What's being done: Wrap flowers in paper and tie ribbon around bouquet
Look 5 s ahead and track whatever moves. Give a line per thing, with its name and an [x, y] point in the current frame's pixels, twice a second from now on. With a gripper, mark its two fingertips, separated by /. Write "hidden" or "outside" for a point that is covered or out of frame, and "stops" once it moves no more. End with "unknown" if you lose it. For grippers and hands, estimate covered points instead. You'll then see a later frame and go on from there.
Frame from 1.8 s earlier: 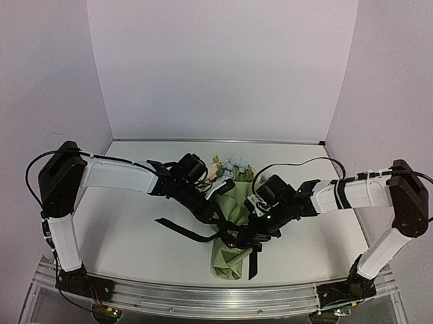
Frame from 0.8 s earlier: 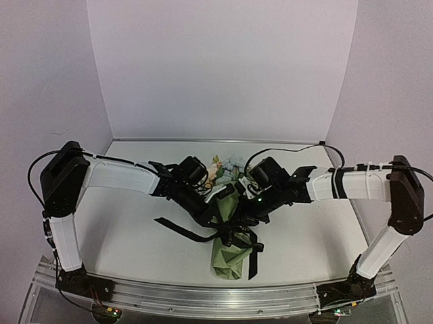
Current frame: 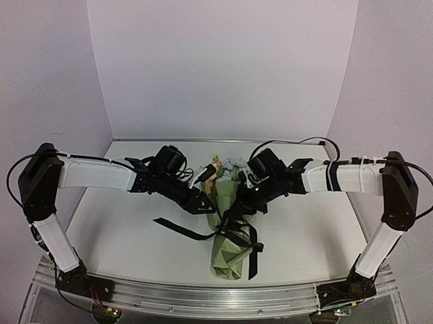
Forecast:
robot's left gripper: [209, 207]/[216, 211] [211, 205]/[218, 210] [211, 208]/[219, 213] [217, 211]/[220, 213] [219, 208]/[220, 209] [221, 206]/[222, 207] [222, 201]/[223, 201] [223, 204]/[223, 204] [223, 204]/[223, 204] [225, 207]/[225, 207] [230, 209]/[230, 209]
robot's right gripper: [231, 210]/[232, 210] [227, 201]/[227, 201] [223, 202]/[224, 202] [221, 203]/[222, 203] [245, 215]/[258, 217] [255, 229]/[266, 224] [246, 226]/[254, 220] [252, 222]/[252, 222] [264, 224]/[264, 224] [243, 213]/[243, 213] [235, 219]/[235, 219]

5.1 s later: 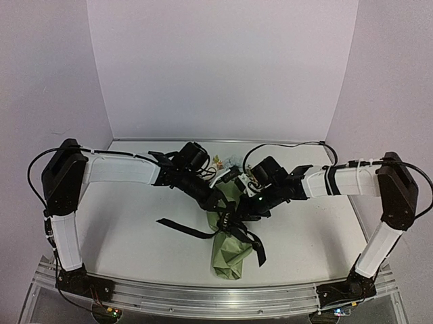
black ribbon: [224, 230] [226, 233] [228, 235] [230, 237] [231, 238] [231, 238] [231, 238] [230, 236] [232, 233] [235, 232] [236, 235]
robot's left gripper: [231, 211]/[231, 211] [220, 216]/[220, 217] [215, 201]/[220, 204] [241, 211]/[249, 227] [249, 234]/[254, 253] [253, 237]/[255, 246] [253, 242]/[253, 242] [238, 222]/[238, 222] [220, 210]/[220, 210] [220, 196]/[220, 196] [228, 213]/[228, 213]
robot's right gripper: [234, 219]/[234, 219] [246, 224]/[246, 224] [259, 226]/[259, 226] [259, 224]/[259, 224] [258, 226]/[258, 226] [259, 226]/[259, 226] [259, 226]/[259, 226] [263, 225]/[263, 225] [270, 229]/[271, 229] [278, 231]/[278, 231] [279, 226]/[279, 226]

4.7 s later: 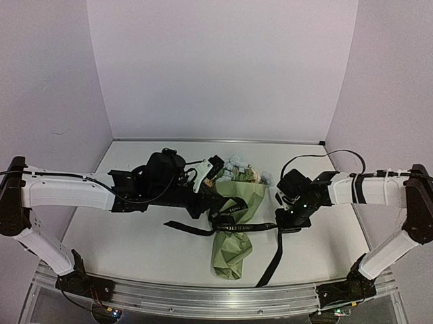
black ribbon: [236, 232] [235, 237] stops
robot's left gripper: [223, 200]/[223, 200] [233, 229]/[233, 229] [234, 247]/[236, 258] [218, 183]/[225, 189] [222, 207]/[229, 213] [223, 216]/[228, 220] [226, 218]/[226, 218] [229, 212]/[229, 212] stops
robot's right gripper: [280, 231]/[280, 231] [277, 225]/[277, 225] [276, 228]/[276, 228] [275, 229]/[275, 229] [276, 228]/[276, 228] [275, 227]/[276, 227] [274, 228]/[275, 228] [272, 230]/[272, 230] [258, 231]/[258, 231] [265, 234]/[276, 230] [254, 226]/[262, 220]

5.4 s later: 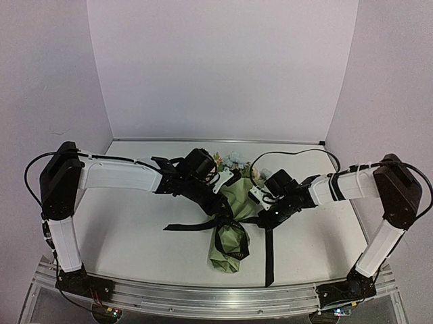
black ribbon: [233, 238] [233, 238] [233, 238] [233, 237] [231, 236] [229, 237] [229, 237] [226, 235] stops
robot's left gripper: [229, 210]/[229, 210] [229, 209]/[229, 209] [229, 210]/[229, 210] [229, 209]/[229, 209] [230, 208]/[230, 208] [230, 208]/[230, 208] [229, 207]/[229, 207] [229, 207]/[229, 207] [231, 208]/[231, 208] [229, 208]/[233, 212] [220, 184]/[228, 189]
robot's right gripper: [259, 225]/[259, 225] [258, 226]/[268, 219] [256, 224]/[266, 218] [262, 218]/[262, 218] [241, 217]/[241, 217] [231, 218]/[231, 218] [231, 225]/[231, 225] [227, 217]/[227, 217] stops

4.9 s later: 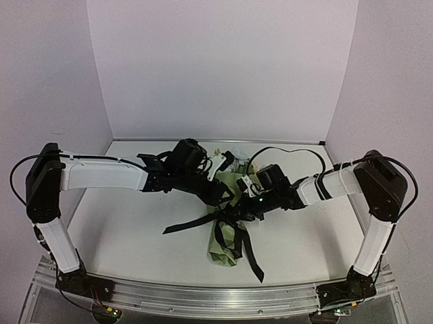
robot's left gripper: [223, 190]/[232, 197] [210, 200]/[213, 201] [220, 207]/[224, 210] [220, 209]/[226, 214] [224, 207]/[229, 211] [225, 212]/[225, 212] [224, 209]/[224, 209] [222, 208]/[227, 210] [223, 208]/[226, 210] [224, 208]/[227, 210] [226, 205]/[228, 206]

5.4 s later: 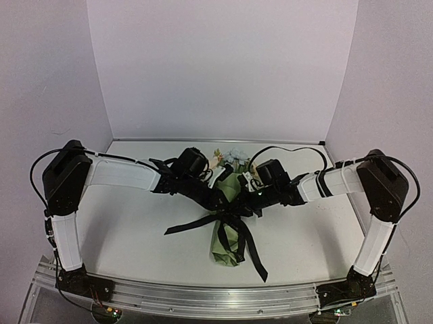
flower bouquet in green paper: [233, 201] [233, 201] [233, 201] [233, 201] [233, 201] [233, 201] [231, 198] [230, 195] stops
robot's left gripper: [227, 205]/[229, 206] [219, 204]/[225, 208] [215, 210]/[223, 214] [218, 206]/[225, 209] [220, 211]/[220, 211] [221, 204]/[221, 204] [228, 205]/[228, 205] [222, 201]/[231, 206] [218, 190]/[231, 198] [206, 183]/[211, 185] [214, 198]/[219, 200]
robot's right gripper: [226, 210]/[226, 210] [226, 210]/[226, 210] [227, 210]/[227, 210] [227, 209]/[227, 209] [226, 211]/[227, 211] [222, 207]/[222, 207] [222, 205]/[222, 205] [223, 206]/[223, 206] [222, 206]/[222, 206] [221, 205]/[221, 205] [218, 203]/[218, 203]

